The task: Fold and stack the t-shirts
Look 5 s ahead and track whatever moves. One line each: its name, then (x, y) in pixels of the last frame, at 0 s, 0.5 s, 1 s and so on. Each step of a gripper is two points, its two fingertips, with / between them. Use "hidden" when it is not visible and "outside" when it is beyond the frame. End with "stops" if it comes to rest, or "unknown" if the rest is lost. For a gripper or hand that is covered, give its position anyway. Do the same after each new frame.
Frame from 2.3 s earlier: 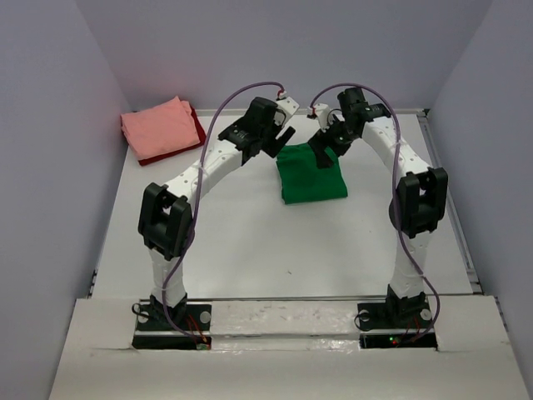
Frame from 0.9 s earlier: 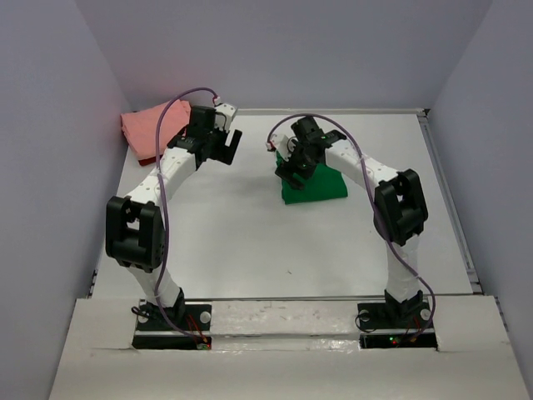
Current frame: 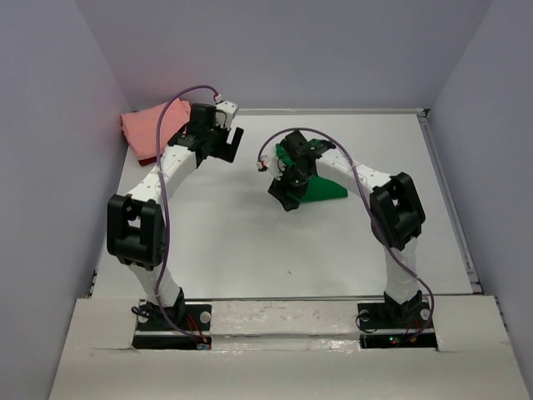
robot's left gripper: (209, 142)/(234, 153) (210, 143)/(235, 153) (212, 143)/(236, 153) (213, 142)/(237, 153) (213, 143)/(237, 153) (213, 143)/(237, 154) (214, 143)/(237, 154) (220, 139)/(242, 150) (225, 153)/(245, 160) (249, 179)/(258, 177) (265, 189)/(267, 182)
robot's right gripper: (286, 210)/(292, 194) (284, 218)/(290, 201) (279, 205)/(284, 188) (282, 207)/(288, 189) (285, 212)/(291, 195) (285, 207)/(290, 194) (288, 196)/(288, 195) (290, 195)/(290, 194) (294, 185)/(294, 184) (297, 179)/(297, 178) (298, 174)/(298, 174)

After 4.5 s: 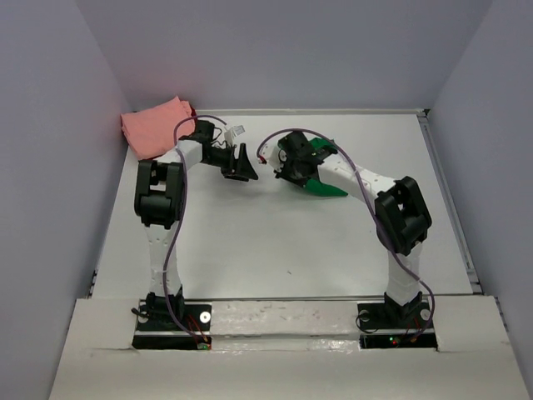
robot's left gripper: (249, 179)/(258, 177) (265, 189)/(267, 182) (273, 181)/(276, 171) (279, 178)/(284, 166) (288, 174)/(290, 161) (292, 173)/(295, 161) (288, 173)/(291, 165) (293, 172)/(297, 162) (299, 168)/(300, 165) stops
robot's right gripper: (297, 179)/(297, 178) (298, 174)/(298, 174) (298, 174)/(299, 173) (299, 174)/(299, 174) (299, 174)/(299, 174) (297, 176)/(297, 175) (297, 176)/(297, 175) (296, 177)/(296, 176) (296, 179)/(296, 178) (291, 190)/(299, 168) (287, 182)/(299, 157)

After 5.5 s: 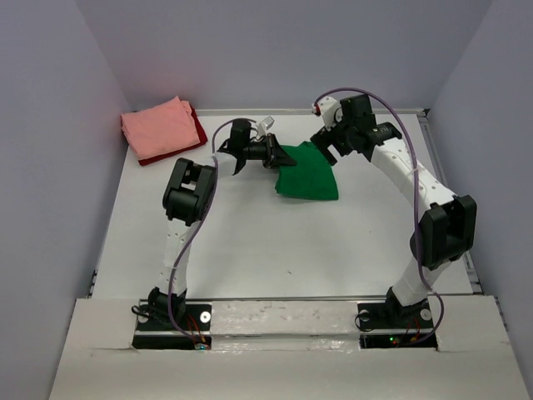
green t-shirt: (306, 172) (283, 163) (265, 160) (249, 156) (244, 154) (233, 146) (211, 134) (200, 127) (192, 120) (180, 114) (170, 119)
robot's left gripper: (295, 163)/(295, 162) (272, 157)/(272, 157) (250, 157)/(251, 156) (235, 151)/(236, 151) (232, 147)/(233, 147) (222, 137)/(223, 137) (203, 123)/(204, 123) (195, 118)/(196, 118) (188, 111)/(190, 111) (172, 109)/(173, 109) (165, 111)/(166, 111)
robot's right gripper: (326, 155)/(347, 135) (327, 159)/(347, 139) (325, 165)/(345, 145) (323, 171)/(342, 151) (323, 177)/(341, 158) (321, 182)/(339, 163) (319, 189)/(337, 170) (317, 193)/(333, 175) (316, 195)/(332, 177) stops

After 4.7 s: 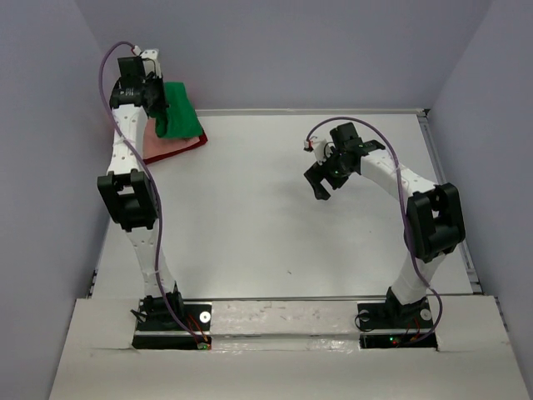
green t-shirt: (176, 112) (170, 125) (168, 136) (167, 140) (168, 140) (199, 132) (219, 129) (213, 133) (203, 126) (194, 122) (183, 123)
robot's left gripper: (166, 103)/(167, 103) (166, 122)/(167, 122) (159, 135)/(160, 135) (158, 152)/(159, 152) (157, 147)/(158, 147) (202, 118)/(203, 118) (210, 123)/(211, 123) (216, 122)/(217, 123) (204, 112)/(205, 112) (183, 112)/(184, 112) (168, 108)/(170, 108)
robot's right gripper: (316, 197)/(332, 180) (317, 198)/(333, 180) (318, 198)/(333, 181) (318, 200)/(334, 182) (318, 201)/(333, 183) (317, 203)/(332, 186) (318, 206)/(333, 189) (319, 208)/(334, 191) stops

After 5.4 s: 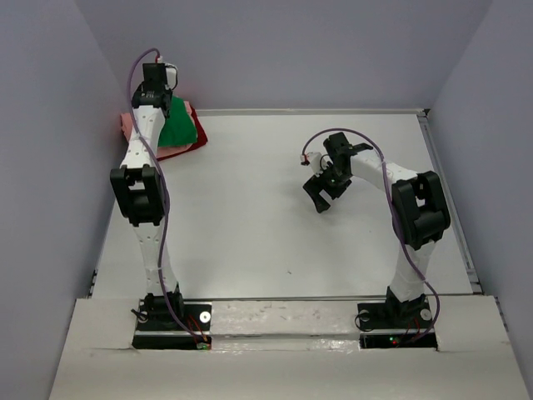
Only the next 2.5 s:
green t-shirt: (174, 123) (169, 129) (164, 134) (159, 139) stops
robot's left gripper: (152, 113)/(154, 113) (145, 139)/(146, 139) (127, 140)/(152, 147) (134, 102)/(161, 110) (172, 91)/(202, 100) (184, 154)/(211, 163)
robot's right gripper: (318, 212)/(333, 195) (320, 212)/(334, 196) (320, 212)/(335, 196) (321, 213)/(335, 196) (319, 207)/(335, 191) (339, 180)/(363, 165)

